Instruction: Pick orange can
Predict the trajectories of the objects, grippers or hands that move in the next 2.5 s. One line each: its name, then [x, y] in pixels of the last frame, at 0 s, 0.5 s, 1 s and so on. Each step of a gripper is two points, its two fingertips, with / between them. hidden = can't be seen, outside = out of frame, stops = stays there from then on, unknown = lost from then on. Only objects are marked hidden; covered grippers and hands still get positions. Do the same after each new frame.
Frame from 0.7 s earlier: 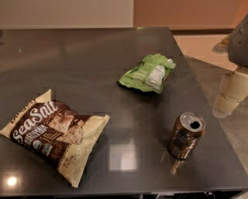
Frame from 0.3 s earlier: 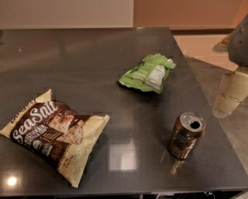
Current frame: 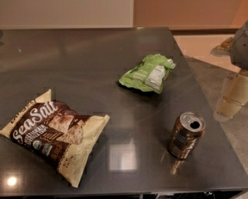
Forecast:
robot gripper: [211, 52]/[218, 120] [199, 67]/[218, 137] [189, 79]/[215, 152] [179, 90]/[211, 165] [175, 103]/[199, 164] [175, 112]/[190, 150]

